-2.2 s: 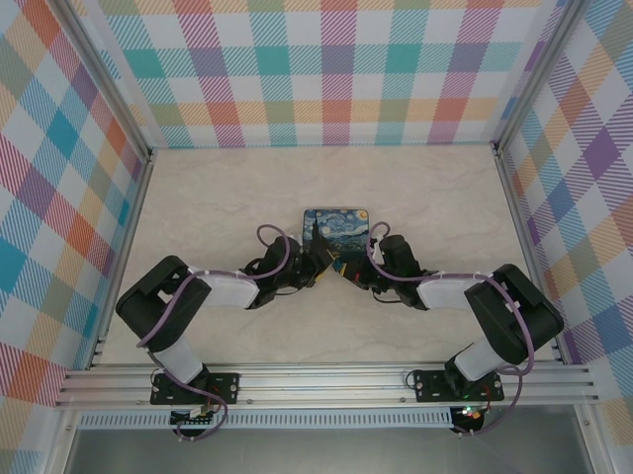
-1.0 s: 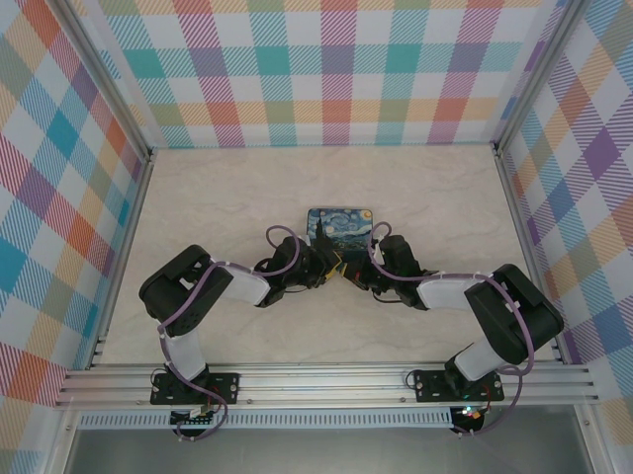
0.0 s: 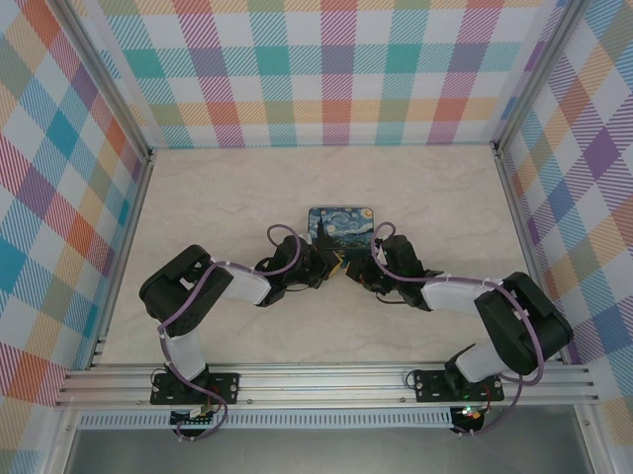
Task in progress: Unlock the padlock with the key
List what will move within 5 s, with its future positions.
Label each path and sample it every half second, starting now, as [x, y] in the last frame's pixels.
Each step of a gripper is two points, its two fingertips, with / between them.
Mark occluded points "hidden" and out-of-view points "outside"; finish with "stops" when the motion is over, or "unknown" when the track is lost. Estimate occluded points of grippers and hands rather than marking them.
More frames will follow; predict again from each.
robot's right gripper: [346, 271]/[351, 274] [357, 268]/[369, 270] [353, 264]/[371, 248] [354, 282]/[363, 265] [350, 280]/[356, 266] [344, 271]/[348, 262] [345, 265]/[345, 264] [343, 264]/[343, 263] [350, 264]/[350, 264] stops

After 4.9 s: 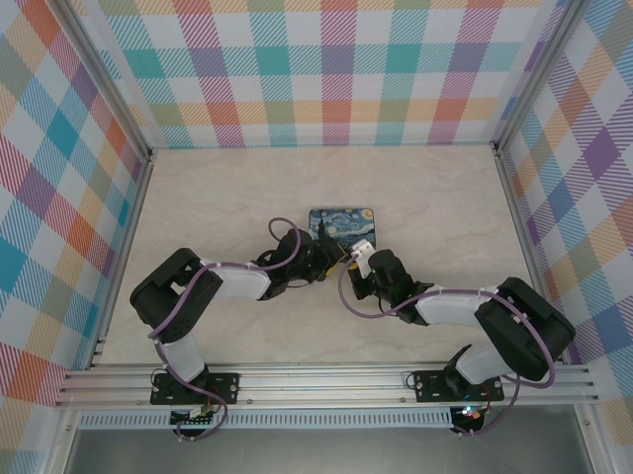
robot's right gripper: [351, 268]/[351, 268] [351, 269]/[351, 268] [351, 268]/[352, 268] [351, 268]/[351, 268] [352, 271]/[355, 270] [352, 283]/[365, 272] [346, 279]/[358, 267] [343, 273]/[350, 265] [344, 269]/[345, 269] stops

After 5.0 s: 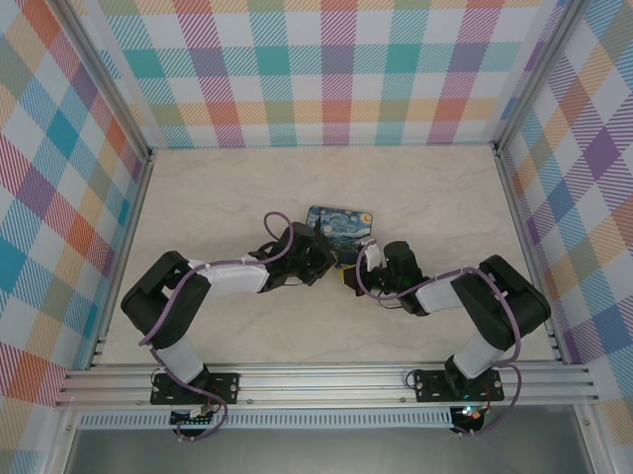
Starry Night tin box: [338, 235] [338, 234] [337, 234] [337, 234] [337, 234] [338, 232] [331, 234] [328, 234] stops
robot's left gripper: [334, 263]/[335, 262] [332, 266]/[337, 261] [327, 266]/[338, 257] [280, 233]/[301, 221] [291, 218]/[317, 214] [298, 218]/[322, 216] [284, 227]/[309, 224] [276, 236]/[302, 232] [275, 237]/[300, 232] stops
robot's right gripper: [341, 271]/[341, 271] [341, 272]/[342, 272] [342, 271]/[342, 271] [343, 271]/[343, 271] [343, 271]/[343, 271] [347, 268]/[347, 268] [349, 270]/[349, 270] [349, 269]/[350, 269] [354, 270]/[363, 273] [342, 260]/[357, 260] [333, 253]/[346, 253]

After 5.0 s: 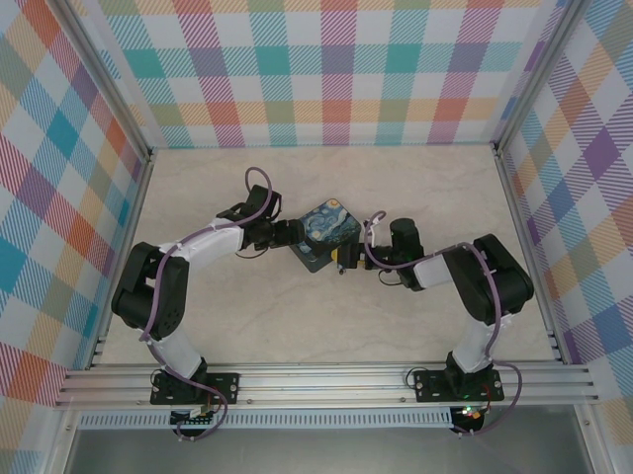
small blue padlock: [341, 264] [340, 265] [331, 266] stops
small silver key: [341, 272] [340, 272] [327, 271] [323, 273] [328, 275] [328, 275] [326, 274] stops
robot's right gripper: [333, 253]/[346, 253] [328, 255]/[339, 255] [327, 256]/[337, 256] [330, 259]/[335, 259] [332, 259]/[336, 259] [334, 260]/[335, 260] [338, 260]/[340, 260] [334, 259]/[343, 259] [329, 256]/[337, 256] [328, 256]/[333, 257] [331, 259]/[334, 260]

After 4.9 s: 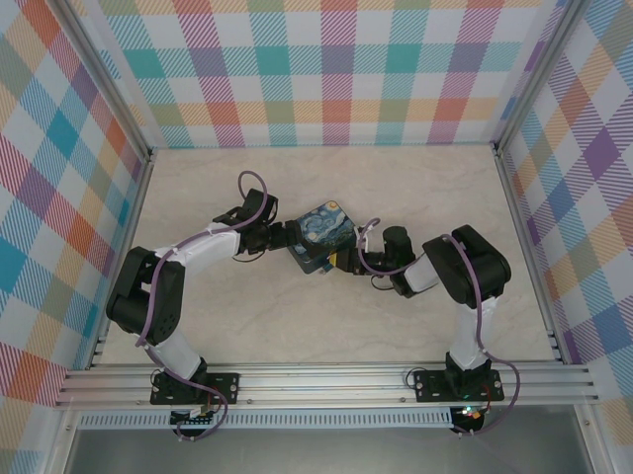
small blue padlock: [327, 266] [330, 265] [333, 264] [340, 266] [354, 272] [360, 287] [354, 309] [351, 307] stops
small silver key: [321, 272] [324, 272] [327, 272] [335, 274] [350, 281] [357, 297] [354, 320] [351, 319] stops
robot's left gripper: [266, 244]/[294, 237] [265, 244]/[294, 237] [265, 244]/[293, 237] [263, 245]/[292, 238] [260, 246]/[290, 237] [243, 228]/[272, 222] [222, 238]/[253, 233] [218, 244]/[251, 239] [195, 239]/[232, 233] [190, 248]/[229, 248] [203, 247]/[238, 250]
robot's right gripper: [330, 259]/[334, 259] [333, 261]/[333, 261] [338, 258]/[338, 258] [343, 249]/[343, 249] [356, 256]/[357, 256] [367, 282]/[367, 282] [354, 302]/[354, 302] [344, 293]/[353, 293] [377, 252]/[402, 249] [419, 247]/[454, 248] [420, 240]/[452, 242]

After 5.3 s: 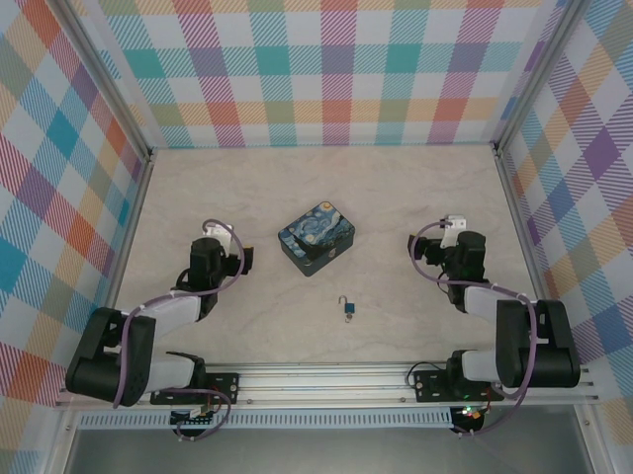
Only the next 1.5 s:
robot's left gripper: [210, 242]/[244, 247] [213, 237]/[246, 241] [205, 232]/[238, 231] [205, 232]/[237, 231]

